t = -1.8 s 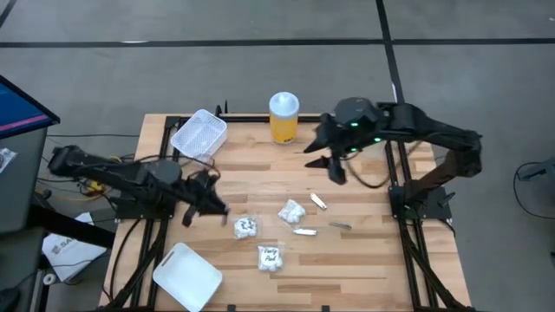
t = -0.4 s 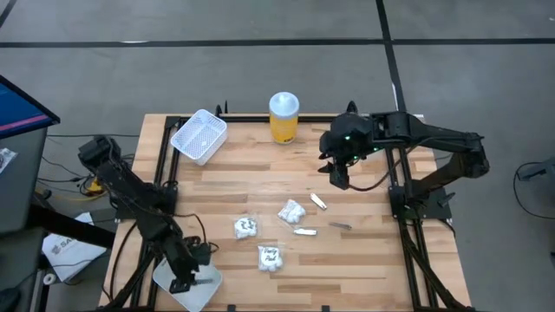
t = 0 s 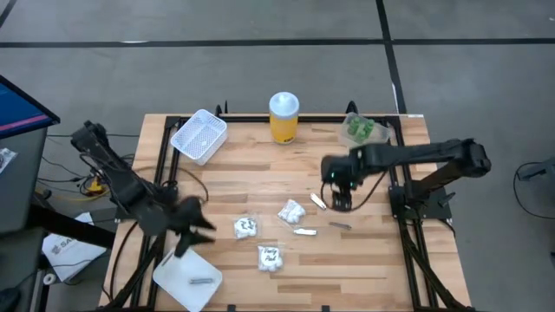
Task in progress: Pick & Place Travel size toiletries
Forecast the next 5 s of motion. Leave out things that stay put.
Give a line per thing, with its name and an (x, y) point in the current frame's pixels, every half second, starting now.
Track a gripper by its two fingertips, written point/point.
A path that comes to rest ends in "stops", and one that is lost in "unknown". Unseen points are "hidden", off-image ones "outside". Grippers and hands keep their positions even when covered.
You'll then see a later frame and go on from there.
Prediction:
silver nail clipper: (340, 225) hidden hidden hidden hidden hidden (262, 177) (245, 196) (227, 216) (213, 231) hidden
robot's left gripper: (216, 230)/(214, 240) (217, 200)/(217, 212) (218, 195)/(220, 207) (219, 195)/(220, 207) (223, 186)/(224, 197) (244, 156)/(243, 170) (264, 161)/(263, 175) (265, 169)/(265, 172) (256, 179)/(256, 179) (211, 239)/(211, 239) (193, 269)/(193, 270)
robot's right gripper: (333, 197)/(336, 186) (340, 226)/(342, 216) (342, 230)/(344, 219) (343, 229)/(344, 221) (331, 215)/(331, 215) (288, 166)/(288, 165) (265, 178)/(265, 177) (264, 176)/(264, 175) (283, 171)/(283, 161) (311, 168)/(311, 156) (312, 170)/(313, 162)

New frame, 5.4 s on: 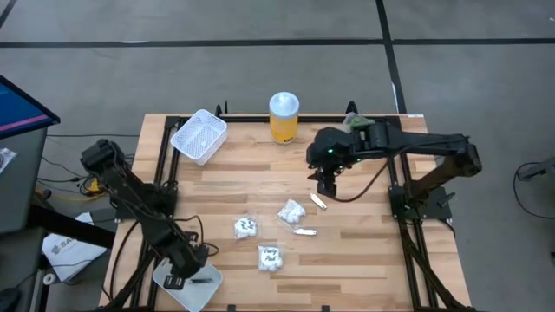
silver nail clipper: (318, 201) (318, 201) hidden hidden (296, 176) (288, 163) (283, 156) (281, 159) (280, 161) (260, 176) (239, 191)
robot's left gripper: (189, 270)/(188, 274) (203, 250)/(203, 260) (217, 204)/(217, 213) (222, 193)/(224, 204) (228, 181)/(231, 193) (250, 156)/(250, 170) (274, 149)/(273, 163) (285, 149)/(284, 163) (286, 156)/(285, 163) (285, 160)/(284, 163) (253, 179)/(252, 182)
robot's right gripper: (309, 178)/(310, 169) (307, 193)/(309, 180) (320, 211)/(324, 200) (322, 208)/(325, 200) (316, 199)/(317, 197) (287, 163)/(288, 161) (285, 165)/(285, 162) (281, 168)/(282, 165) (280, 167)/(280, 165) (280, 168)/(280, 165) (286, 174)/(287, 165)

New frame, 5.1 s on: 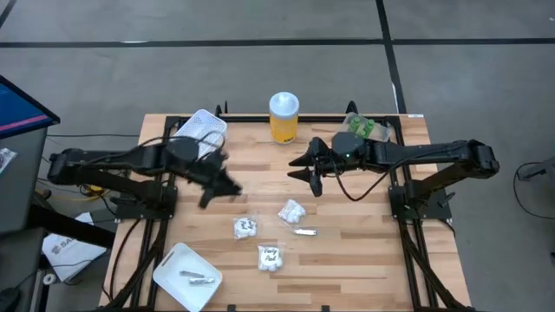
silver nail clipper: (235, 194) hidden hidden hidden (193, 265) stops
silver nail clipper: (304, 231) (304, 231) (304, 231) (304, 231) (304, 231) (304, 231) (304, 231) hidden hidden (289, 168) (280, 155)
robot's left gripper: (241, 190)/(240, 193) (200, 243)/(199, 246) (185, 266)/(184, 270) (188, 264)/(186, 281) (213, 215)/(213, 228) (224, 176)/(225, 190) (226, 170)/(227, 184) (226, 167)/(228, 180) (227, 163)/(229, 177) (241, 151)/(243, 167) (268, 138)/(269, 154)
robot's right gripper: (288, 174)/(289, 166) (288, 167)/(290, 161) (290, 166)/(291, 161) (301, 175)/(305, 166) (310, 212)/(310, 200) (312, 229)/(311, 215) (309, 238)/(310, 224) (313, 234)/(315, 226) (319, 230)/(319, 227) (293, 177)/(293, 174) (282, 162)/(282, 159)

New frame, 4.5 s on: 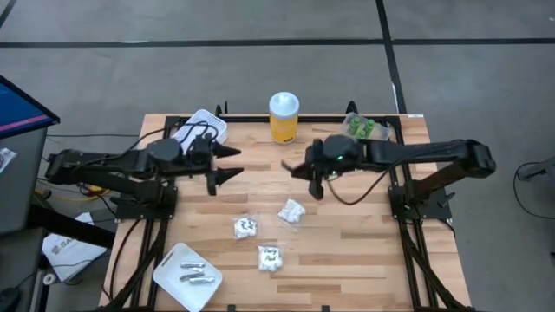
silver nail clipper: (289, 168) (280, 155) (279, 154) (279, 154) (278, 155) (257, 173) (208, 223) hidden (199, 291) stops
robot's left gripper: (241, 151)/(243, 167) (268, 138)/(269, 154) (278, 140)/(276, 156) (283, 145)/(282, 155) (282, 148)/(282, 152) (269, 165)/(269, 166) (213, 225)/(213, 226) (185, 273)/(184, 274) (187, 274)/(184, 281) (215, 231)/(213, 245) (242, 183)/(244, 199)
robot's right gripper: (293, 177)/(293, 174) (282, 162)/(282, 159) (281, 161)/(281, 158) (281, 160)/(281, 158) (281, 162)/(281, 158) (285, 169)/(286, 162) (288, 172)/(288, 164) (288, 172)/(288, 164) (288, 172)/(288, 164) (290, 176)/(291, 164) (295, 178)/(297, 167)

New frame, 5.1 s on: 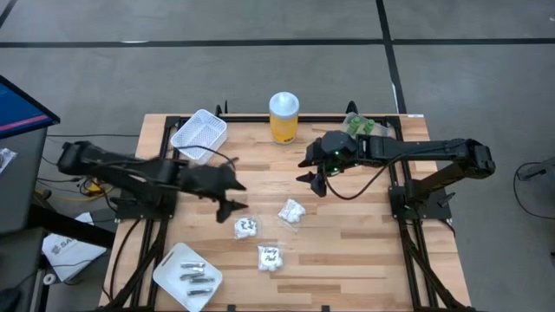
robot's left gripper: (246, 190)/(248, 205) (254, 203)/(254, 219) (262, 208)/(263, 223) (255, 205)/(258, 219) (251, 211)/(252, 217) (253, 214)/(253, 214) (248, 211)/(248, 214) (232, 205)/(231, 221) (229, 212)/(228, 226) (233, 218)/(232, 231) (236, 221)/(236, 229)
robot's right gripper: (296, 178)/(298, 167) (307, 176)/(309, 164) (307, 177)/(309, 165) stops

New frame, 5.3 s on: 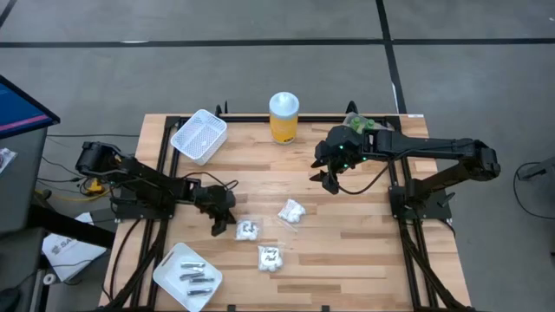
small bag of cotton balls: (248, 230) (249, 230) (250, 231) (252, 231) (253, 232) (256, 237) (256, 235) (258, 214) (262, 179) (249, 142) (235, 120)
robot's left gripper: (236, 223)/(236, 224) (237, 222)/(237, 224) (238, 218)/(244, 223) (240, 218)/(248, 219) (248, 222)/(254, 222) (247, 230)/(250, 230) (248, 231)/(248, 231) (254, 210)/(254, 210) (250, 174)/(250, 174) (235, 142)/(235, 142) (224, 118)/(224, 118)

